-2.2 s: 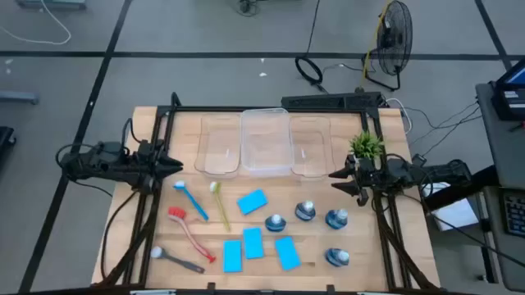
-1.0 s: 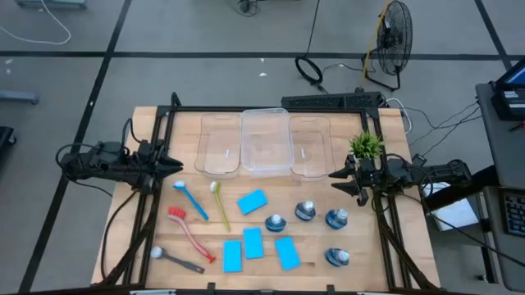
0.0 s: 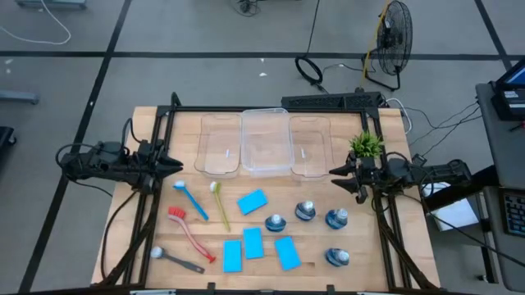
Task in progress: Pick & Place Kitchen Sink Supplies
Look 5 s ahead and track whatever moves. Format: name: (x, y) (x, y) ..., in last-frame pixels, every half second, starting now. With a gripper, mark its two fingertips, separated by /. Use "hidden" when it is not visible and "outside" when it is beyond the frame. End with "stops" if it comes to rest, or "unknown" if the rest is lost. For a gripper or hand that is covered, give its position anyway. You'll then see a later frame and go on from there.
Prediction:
robot's left gripper: (184, 165)/(183, 169) (184, 162)/(183, 166) (182, 158)/(181, 162) (179, 154)/(178, 158) stops
robot's right gripper: (329, 182)/(328, 174) (333, 178)/(330, 172) (341, 168)/(338, 161) (340, 172)/(336, 163) (335, 198)/(334, 194) (345, 210)/(344, 204) (350, 218)/(349, 214) (338, 210)/(337, 205) (342, 200)/(343, 191) (345, 210)/(346, 200) (344, 217)/(345, 207)

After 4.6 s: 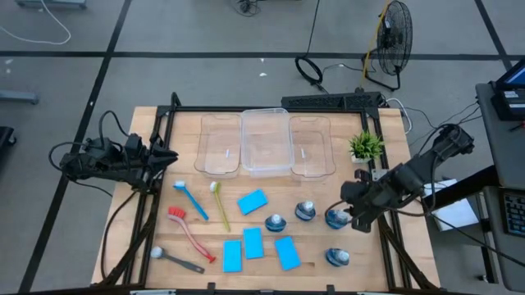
blue dish soap bottle: (336, 219) (334, 220) (333, 222) (332, 223) (331, 223) (331, 223) (331, 221) (331, 218) (332, 212) (335, 199) (339, 174)
robot's right gripper: (345, 210)/(346, 200) (343, 219)/(344, 209) (339, 223)/(340, 213) (337, 225)/(338, 215) (337, 225)/(338, 215) (336, 225)/(337, 216) (336, 221)/(337, 213) (335, 217)/(336, 210) (338, 211)/(339, 204) (343, 198)/(344, 192) (346, 168)/(348, 161)

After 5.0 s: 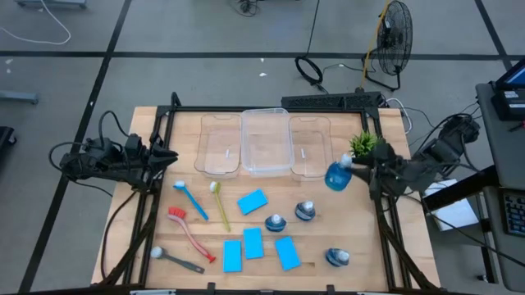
blue dish soap bottle: (339, 174) (338, 161) (338, 152) stops
small clear plastic container: (312, 148) (306, 152) (302, 154) stops
robot's right gripper: (346, 168)/(348, 161) (337, 144)/(337, 143) (335, 145)/(335, 144) (335, 158)/(337, 152) (336, 165)/(342, 151) (340, 172)/(346, 158) (333, 171)/(339, 157) (326, 168)/(332, 154) (326, 163)/(331, 150) (325, 158)/(332, 146) (327, 154)/(330, 149)

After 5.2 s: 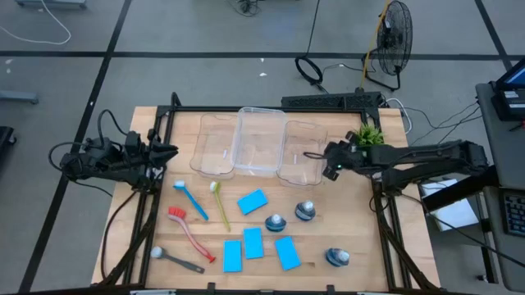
blue dish soap bottle: (338, 152) (335, 145) (333, 160) (326, 157) (310, 146) (310, 142) (317, 140) (317, 134) (310, 134) (303, 134) (303, 136)
robot's right gripper: (328, 152)/(331, 146) (332, 141)/(336, 136) (344, 152)/(342, 146) (344, 153)/(342, 147) (311, 138)/(313, 133) (305, 136)/(308, 131) (307, 136)/(311, 131) (307, 131)/(309, 126) (304, 133)/(306, 127) stops

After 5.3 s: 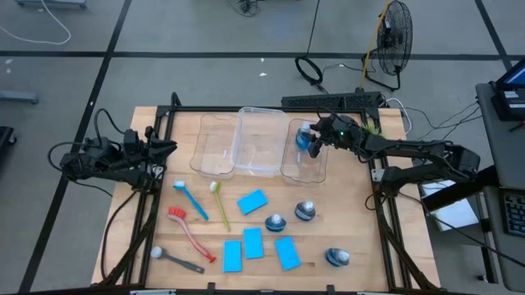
robot's right gripper: (301, 132)/(306, 126) (301, 130)/(306, 123) (309, 119)/(315, 111) (320, 148)/(321, 138) (321, 190)/(318, 181) (320, 212)/(316, 202) (314, 212)/(312, 201) (310, 213)/(308, 202) (308, 208)/(307, 197) stops

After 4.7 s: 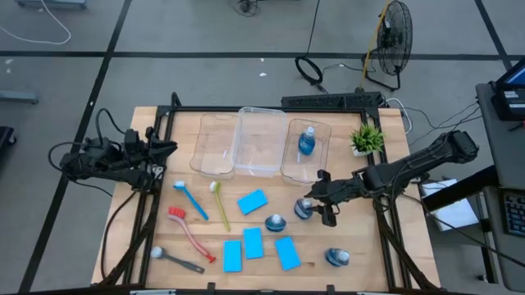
blue dish soap bottle: (304, 209) (304, 207) (304, 207) (304, 207) (304, 207) (303, 206) (304, 206) (316, 204) (327, 202) (312, 172) (307, 159)
robot's right gripper: (306, 208)/(305, 198) (305, 205)/(304, 198) (305, 207)/(305, 196) (302, 210)/(302, 195) (302, 208)/(301, 195) (303, 205)/(303, 197) (304, 202)/(304, 194) (325, 189)/(322, 182) (348, 189)/(342, 182) (325, 167)/(325, 159) (314, 154)/(316, 147)

